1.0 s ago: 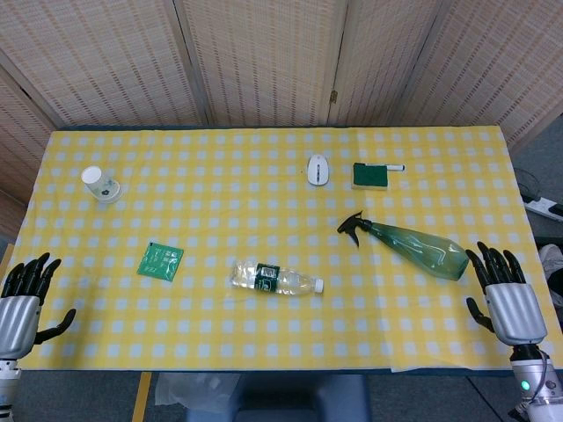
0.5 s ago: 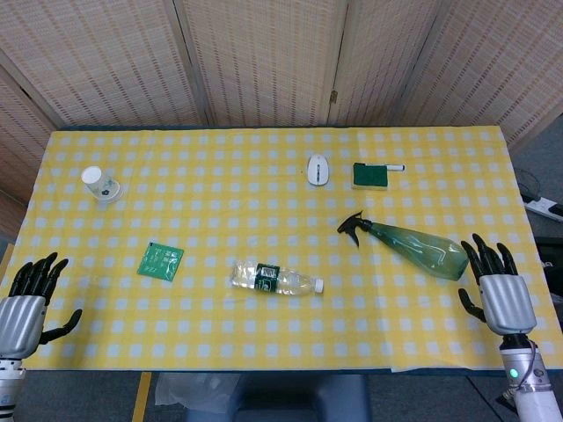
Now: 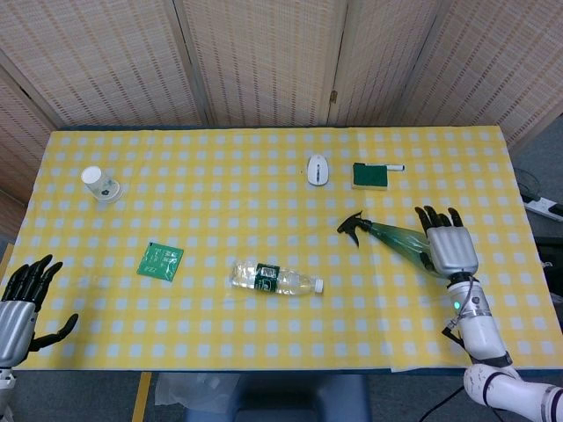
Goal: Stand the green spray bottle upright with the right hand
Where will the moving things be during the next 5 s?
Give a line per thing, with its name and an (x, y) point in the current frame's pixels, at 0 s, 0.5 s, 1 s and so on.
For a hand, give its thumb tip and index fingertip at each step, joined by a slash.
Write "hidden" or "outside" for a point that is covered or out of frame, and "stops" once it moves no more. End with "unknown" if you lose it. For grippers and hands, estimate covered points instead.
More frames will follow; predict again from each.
green spray bottle: (415, 247) (415, 247) (415, 248) (409, 248) (385, 233) (364, 231) (365, 244) (370, 250) (381, 258) (395, 264) (400, 263)
left robot hand: (77, 315)/(62, 263) (67, 314)/(49, 261) (64, 312)/(46, 259) (63, 311)/(44, 258) (62, 310)/(43, 258) (62, 310)/(44, 258) (62, 311)/(43, 259) (63, 312)/(44, 259) stops
right robot hand: (422, 255)/(416, 208) (391, 251)/(383, 207) (386, 251)/(379, 215) (380, 247)/(376, 216) (366, 230)/(368, 199) (362, 225)/(371, 193) (361, 245)/(366, 215) (369, 252)/(374, 221) (382, 264)/(381, 229) (398, 269)/(399, 230) (405, 262)/(411, 217)

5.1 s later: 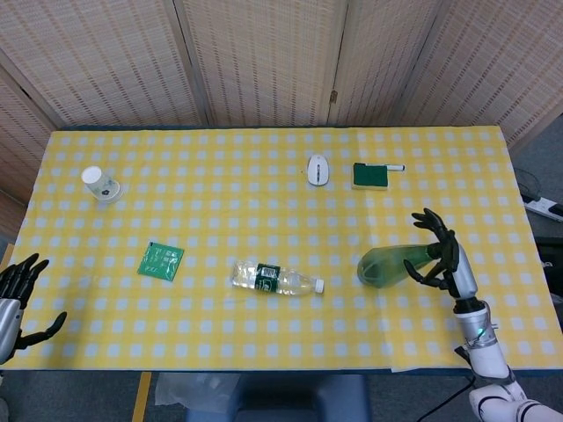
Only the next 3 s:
green spray bottle: (401, 263) (395, 258) (391, 258) (389, 258) (384, 258) stops
right robot hand: (406, 260)/(413, 215) (395, 255)/(399, 207) (389, 257)/(398, 204) (389, 258)/(398, 203) (386, 261)/(396, 199) (399, 265)/(413, 202) (440, 292)/(450, 232)

